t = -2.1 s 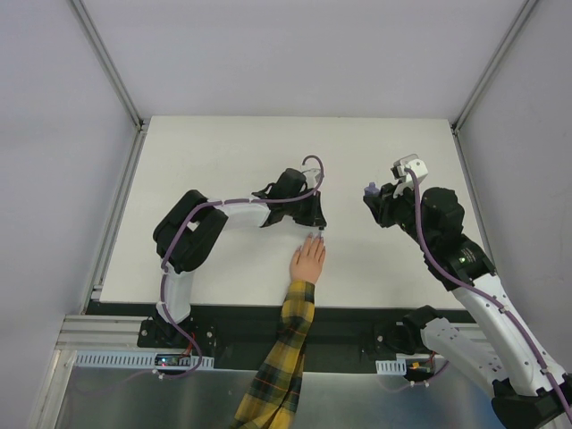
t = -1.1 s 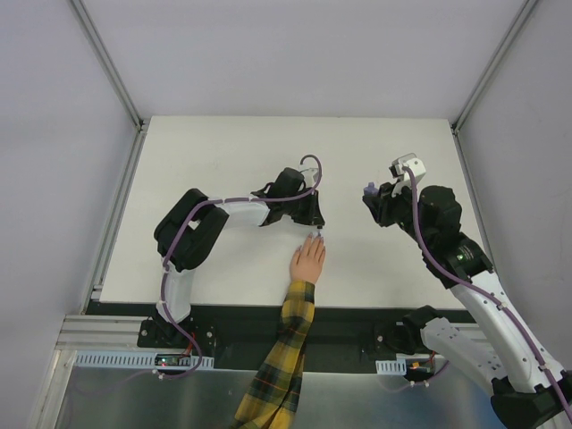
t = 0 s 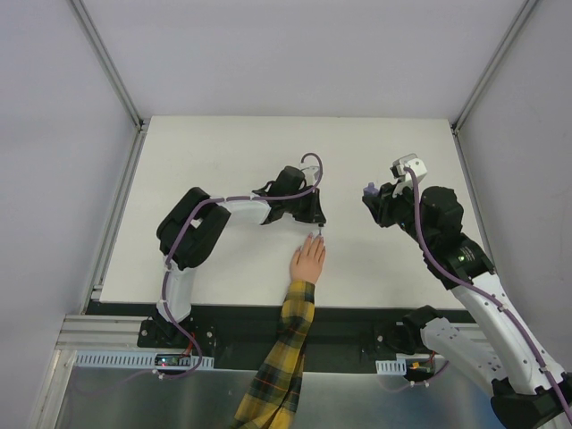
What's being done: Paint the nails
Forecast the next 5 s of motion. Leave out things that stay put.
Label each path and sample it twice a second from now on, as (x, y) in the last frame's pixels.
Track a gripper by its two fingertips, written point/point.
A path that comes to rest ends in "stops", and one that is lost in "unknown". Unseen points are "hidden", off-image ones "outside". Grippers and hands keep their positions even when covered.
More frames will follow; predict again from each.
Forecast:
purple nail polish bottle: (370, 189) (373, 191) (362, 213) (353, 229) (354, 225) (355, 221) (356, 220) (357, 220) (358, 218) stops
black cap with brush: (321, 223) (326, 215) (333, 201) (340, 194) (346, 196) (351, 197) (353, 197) (355, 198) (355, 199) stops
robot's left gripper: (324, 220)/(326, 220) (327, 213)/(328, 213) (339, 194)/(340, 195) (349, 193)/(349, 194) (351, 186)/(352, 188) (357, 189)/(357, 190) (358, 189)/(358, 191) (360, 192)/(361, 193) (361, 193)/(362, 194) (363, 195)/(363, 196) (363, 197)/(364, 199)
robot's right gripper: (366, 197)/(371, 195) (367, 198)/(372, 195) (351, 220)/(355, 216) (346, 236)/(349, 231) (348, 231)/(351, 226) (349, 227)/(352, 222) (350, 226)/(353, 221) (350, 225)/(353, 221) (351, 223)/(354, 218) stops

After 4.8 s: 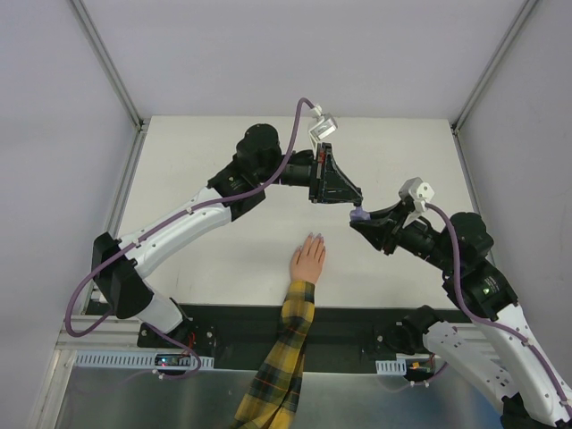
purple nail polish bottle: (359, 215) (359, 212) (358, 204) (358, 202) (359, 194) (364, 184) (367, 179) (368, 179) (369, 180) (352, 206) (344, 206)
black cap with brush: (357, 202) (358, 202) (358, 195) (357, 193) (358, 183) (364, 172) (367, 167) (368, 167) (368, 168) (351, 194) (342, 193)
robot's left gripper: (363, 196)/(363, 197) (364, 197)/(364, 199) (363, 192)/(363, 194) (363, 191)/(363, 193) (353, 185)/(355, 201) (329, 154)/(341, 176) (348, 136)/(374, 147) (364, 147)/(381, 155) (376, 159)/(382, 162) (363, 191)/(362, 194) (344, 186)/(332, 204)
robot's right gripper: (352, 220)/(356, 216) (351, 216)/(355, 212) (349, 208)/(353, 205) (348, 206)/(352, 201) (349, 198)/(353, 193) (355, 187)/(360, 183) (359, 181)/(364, 177) (361, 180)/(366, 176) (361, 179)/(366, 175) (343, 208)/(345, 203) (334, 217)/(334, 210)

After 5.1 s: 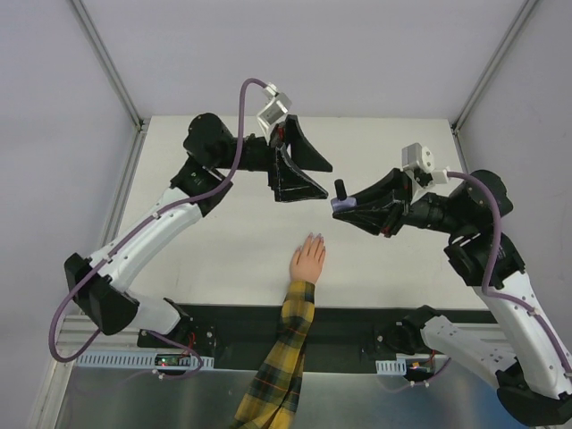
purple nail polish bottle: (343, 205) (345, 168) (349, 167) (349, 172) (342, 208) (336, 200) (342, 177) (351, 172) (352, 187) (337, 219) (339, 200)
black cap with brush: (341, 191) (342, 156) (346, 154) (347, 159) (338, 195) (332, 188) (340, 165) (348, 159) (351, 174) (334, 207) (336, 188)
robot's left gripper: (333, 169)/(327, 193) (325, 143)/(341, 160) (341, 140)/(357, 153) (357, 156)/(358, 158) (346, 207)/(343, 210) (338, 174)/(332, 194) (328, 141)/(335, 151) (353, 150)/(358, 156) (359, 176)/(358, 178) (348, 197)/(328, 213) (341, 161)/(333, 190)
robot's right gripper: (335, 209)/(336, 202) (337, 173)/(341, 167) (342, 170)/(347, 164) (342, 174)/(346, 169) (328, 229)/(329, 222) (326, 206)/(328, 200) (338, 177)/(343, 172) (343, 172)/(348, 168) (341, 197)/(345, 190) (327, 229)/(327, 221) (333, 202)/(336, 195)

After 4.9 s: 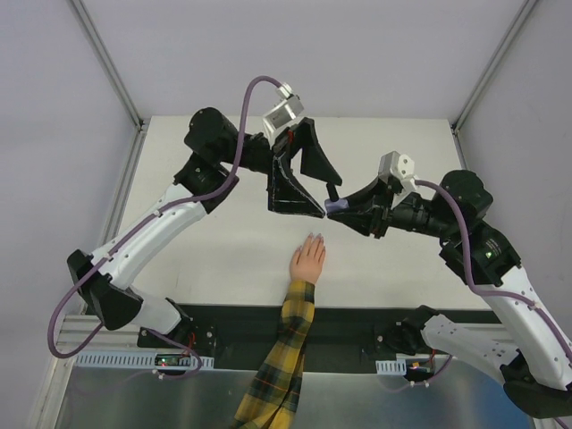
purple nail polish bottle: (336, 206) (348, 184) (354, 182) (352, 207) (340, 219) (344, 191) (347, 175) (344, 191) (341, 207) (338, 215) (342, 189)
black cap with brush: (333, 193) (347, 172) (352, 169) (350, 194) (336, 206) (342, 179) (346, 162) (342, 178) (338, 194) (334, 203) (339, 177)
robot's left gripper: (342, 181)/(325, 209) (342, 152)/(351, 169) (356, 156)/(361, 165) (367, 170)/(368, 172) (345, 204)/(335, 212) (320, 149)/(324, 170) (331, 145)/(350, 161) (355, 157)/(359, 161) (348, 214)/(346, 216) (339, 181)/(330, 199) (321, 143)/(331, 163)
robot's right gripper: (329, 212)/(331, 204) (342, 189)/(346, 183) (345, 184)/(350, 178) (348, 187)/(353, 181) (331, 229)/(331, 221) (332, 196)/(335, 189) (340, 179)/(344, 173) (342, 182)/(347, 177) (336, 232)/(337, 224) (331, 221)/(331, 214) (337, 189)/(341, 182)

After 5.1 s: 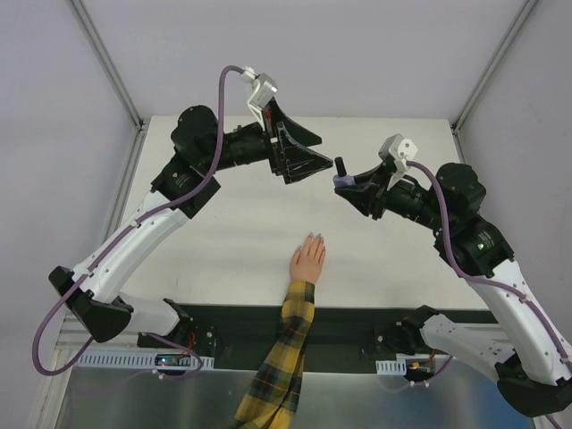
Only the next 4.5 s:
purple nail polish bottle: (343, 181) (345, 181) (346, 181) (346, 183) (338, 183) (306, 181) (258, 188) hidden hidden hidden
black cap with brush: (341, 169) (342, 169) (344, 169) (345, 172) (336, 173) (322, 168) hidden hidden hidden hidden
robot's left gripper: (323, 140)/(333, 160) (347, 164)/(350, 172) (350, 165)/(351, 167) (350, 168)/(351, 170) (349, 176)/(349, 177) (312, 157)/(313, 158) (247, 180)/(249, 180) (236, 189)/(238, 188) (236, 196)/(237, 196) (234, 198)/(240, 196)
robot's right gripper: (337, 187)/(341, 181) (339, 186)/(343, 180) (340, 187)/(344, 181) (340, 188)/(345, 181) (331, 197)/(349, 172) (340, 219)/(362, 190) (346, 233)/(369, 209) stops

